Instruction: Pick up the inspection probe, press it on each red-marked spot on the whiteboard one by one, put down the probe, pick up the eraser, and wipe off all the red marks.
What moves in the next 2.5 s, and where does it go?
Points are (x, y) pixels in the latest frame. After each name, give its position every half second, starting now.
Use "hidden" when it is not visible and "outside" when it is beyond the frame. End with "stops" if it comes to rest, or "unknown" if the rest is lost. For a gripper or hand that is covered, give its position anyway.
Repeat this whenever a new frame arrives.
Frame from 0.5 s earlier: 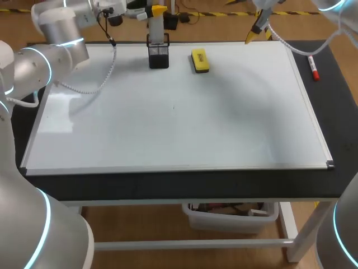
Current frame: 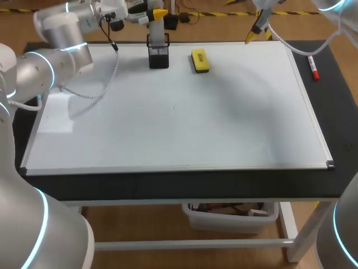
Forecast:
gray inspection probe: (156, 24) (157, 30) (158, 34) (159, 36) (159, 38) (159, 39)
robot's left gripper: (162, 5) (163, 11) (163, 17) (164, 20) (164, 21) (161, 19)

